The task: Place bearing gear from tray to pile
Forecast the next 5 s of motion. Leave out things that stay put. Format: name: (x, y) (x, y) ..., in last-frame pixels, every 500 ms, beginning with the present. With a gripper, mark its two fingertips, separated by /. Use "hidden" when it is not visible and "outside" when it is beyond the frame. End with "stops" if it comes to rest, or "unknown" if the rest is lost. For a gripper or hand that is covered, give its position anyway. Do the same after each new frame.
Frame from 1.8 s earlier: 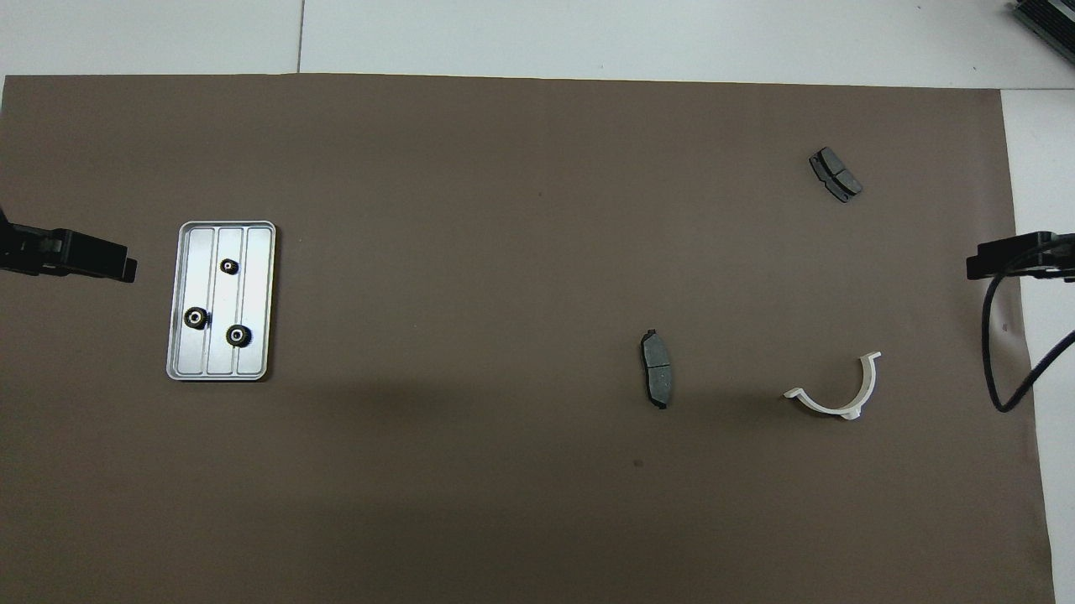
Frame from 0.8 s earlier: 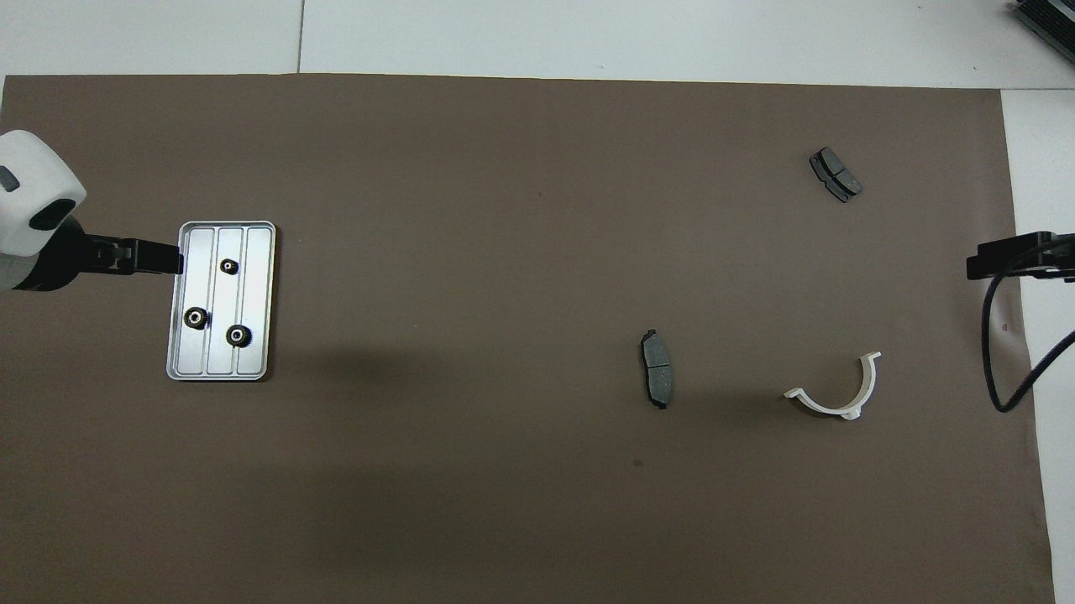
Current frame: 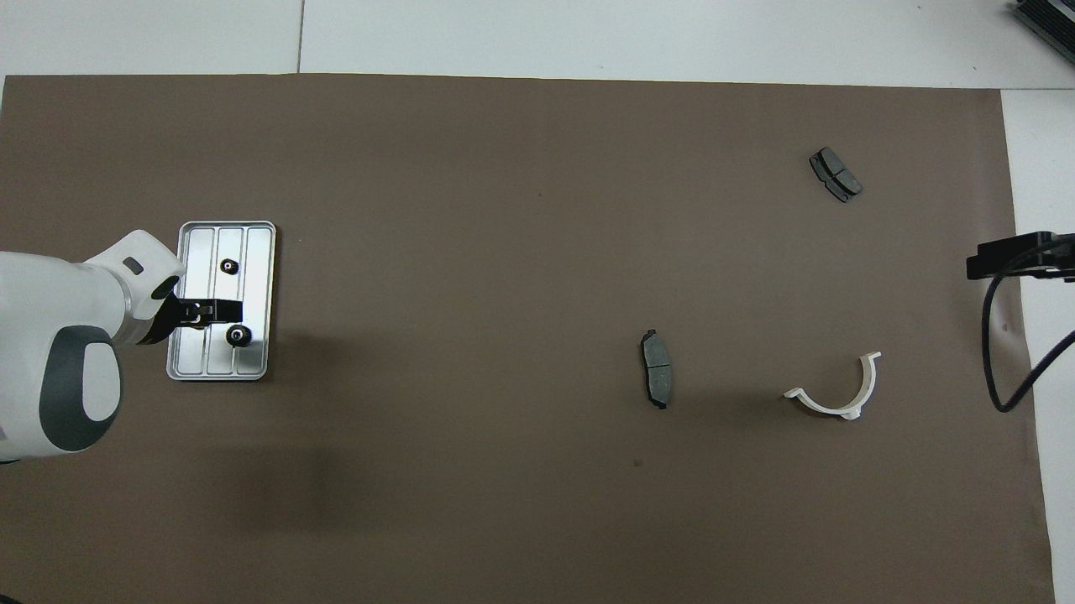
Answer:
black bearing gear: (239, 336) (239, 336) (239, 336) (231, 328) (250, 293) (417, 295) hidden hidden (537, 300) (537, 300) hidden
robot's left gripper: (237, 314)/(176, 318) (250, 318)/(206, 323) (253, 323)/(219, 327) (245, 319)/(226, 322) (250, 277)/(229, 279) (435, 279)/(415, 282) (542, 275)/(524, 279) (555, 282)/(517, 291) (475, 237)/(417, 262) (299, 221)/(237, 255) (184, 270)/(126, 303)
robot's right gripper: (1062, 273)/(971, 271) (1062, 273)/(971, 271) (1066, 273)/(975, 271) (1070, 274)/(979, 271) (1047, 286)/(958, 279) (992, 260)/(906, 251) (784, 221)/(715, 213) (749, 199)/(684, 191) (708, 199)/(645, 191) (589, 230)/(530, 228) (552, 259)/(500, 259)

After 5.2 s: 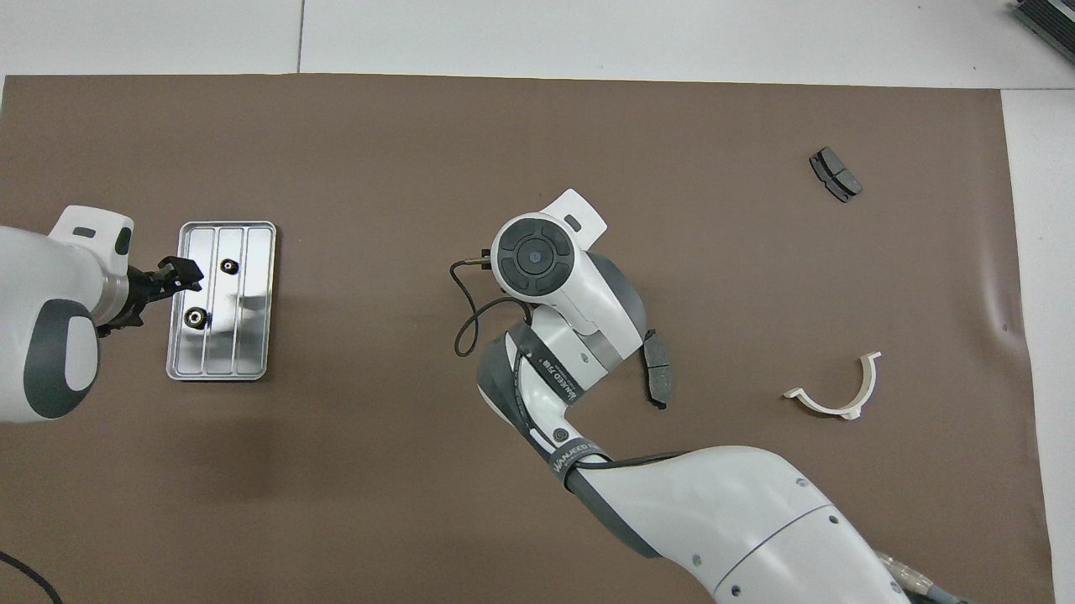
black bearing gear: hidden hidden hidden hidden hidden (637, 235) hidden hidden hidden hidden (826, 237)
black bearing gear: (195, 317) (195, 317) (195, 317) (192, 302) (174, 279) (281, 260) hidden hidden hidden hidden (543, 282)
robot's left gripper: (194, 284)/(139, 317) (202, 291)/(173, 316) (211, 294)/(184, 320) (203, 299)/(188, 314) (182, 269)/(161, 279) (280, 245)/(256, 249) (475, 266)/(453, 268) (549, 251)/(529, 253) (552, 271)/(532, 273) (545, 252)/(488, 264) (361, 191)/(298, 210)
robot's right gripper: (559, 265)/(512, 264) (561, 275)/(522, 274) (558, 288)/(523, 287) (551, 292)/(528, 292) (544, 296)/(525, 295) (615, 242)/(596, 241) (790, 204)/(770, 203) (843, 225)/(824, 225) (850, 227)/(800, 226) (765, 203)/(712, 201) (633, 220)/(580, 215)

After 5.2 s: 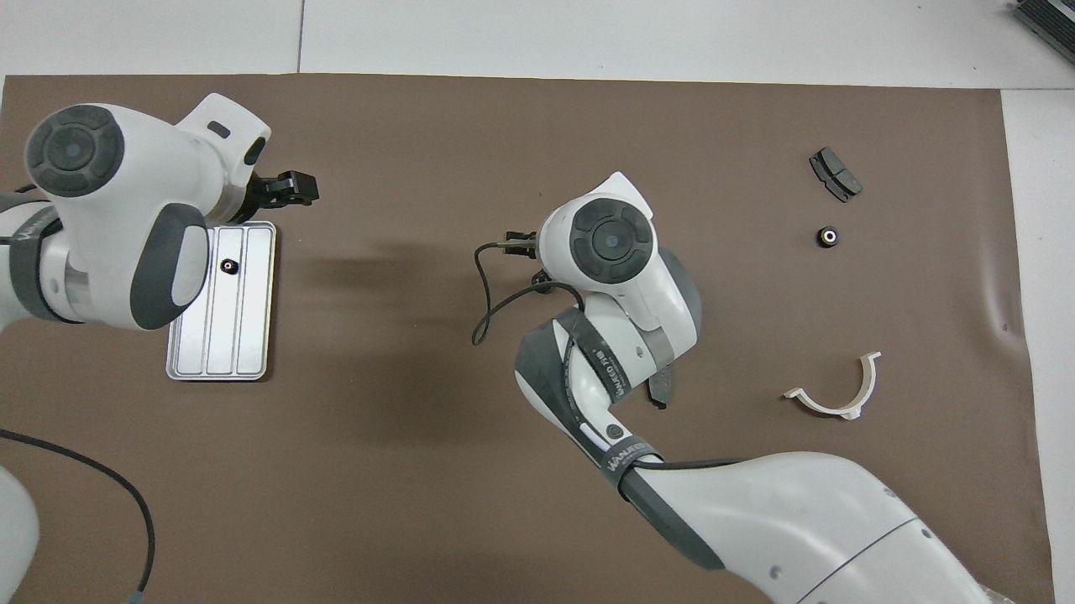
black bearing gear: (543, 282) hidden hidden hidden hidden hidden hidden hidden hidden (781, 183) (781, 183)
small black bearing gear: (228, 265) (228, 265) (228, 265) (228, 265) (228, 265) (263, 264) (399, 258) (521, 284) hidden (539, 282) hidden
robot's left gripper: (308, 197)/(244, 211) (228, 242)/(165, 245) (237, 260)/(207, 261) (240, 256)/(214, 257) (239, 255)/(228, 256) (237, 250)/(225, 251) (396, 236)/(383, 238) (541, 272)/(529, 275) (549, 272)/(530, 276) (491, 235)/(435, 250) (330, 223)/(266, 229)
robot's right gripper: (580, 252)/(527, 248) (567, 287)/(521, 287) (568, 287)/(533, 288) (563, 286)/(542, 286) (647, 242)/(625, 243) (777, 210)/(755, 211) (811, 192)/(789, 192) (796, 185)/(760, 186) (736, 173)/(691, 174) (640, 205)/(596, 205) (555, 253)/(516, 254)

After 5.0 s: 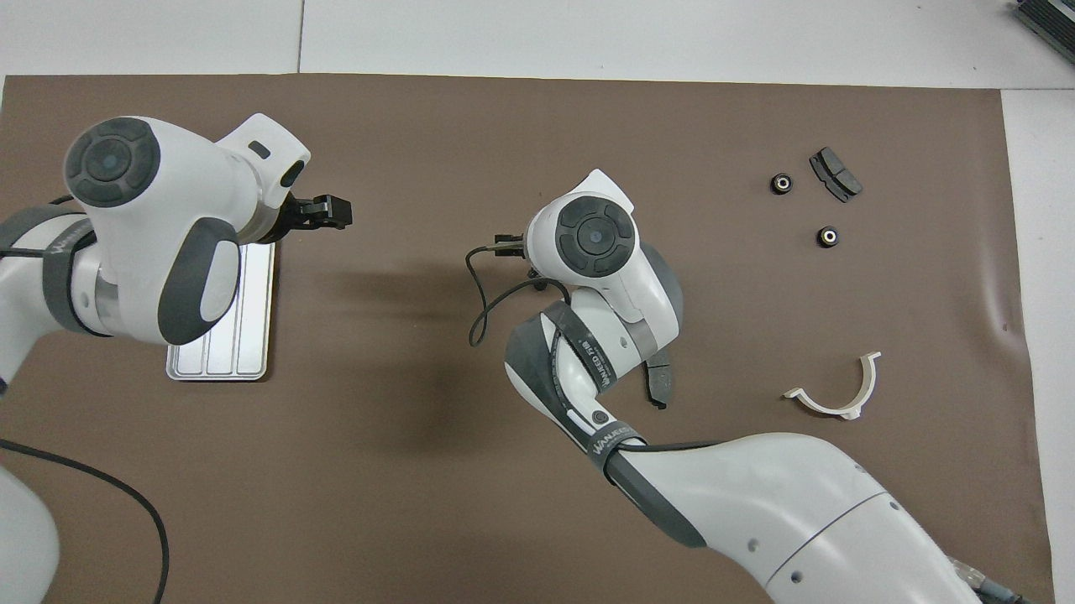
robot's left gripper: (340, 221)/(276, 229) (230, 251)/(161, 240) (150, 246)/(74, 239) (109, 270)/(19, 265) (154, 272)/(64, 276) (154, 274)/(64, 278) (150, 275)/(60, 279) (149, 273)/(59, 277) (152, 281)/(63, 284) (143, 281)/(54, 286) (143, 281)/(54, 286)
robot's right gripper: (559, 250)/(520, 251) (565, 275)/(531, 277) (558, 284)/(527, 287) (557, 287)/(526, 289) (557, 290)/(529, 292) (554, 293)/(534, 294) (551, 293)/(538, 294) (594, 272)/(581, 273) (724, 235)/(710, 236) (815, 233)/(801, 234) (801, 255)/(774, 256)

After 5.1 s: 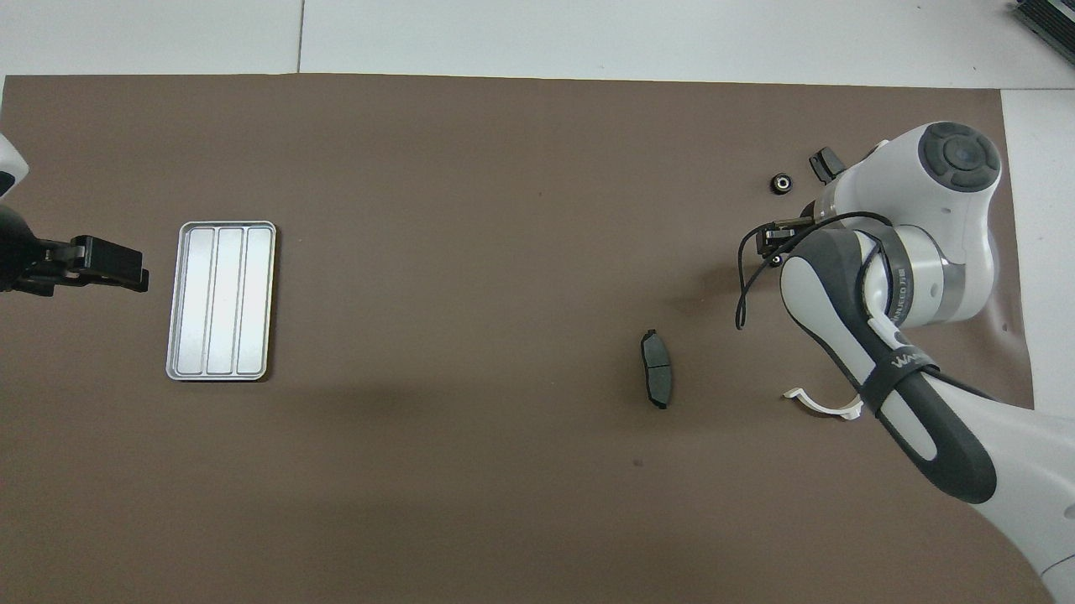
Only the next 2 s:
robot's right gripper: (801, 254)/(764, 255) (847, 246)/(793, 248) (958, 283)/(873, 282) stops

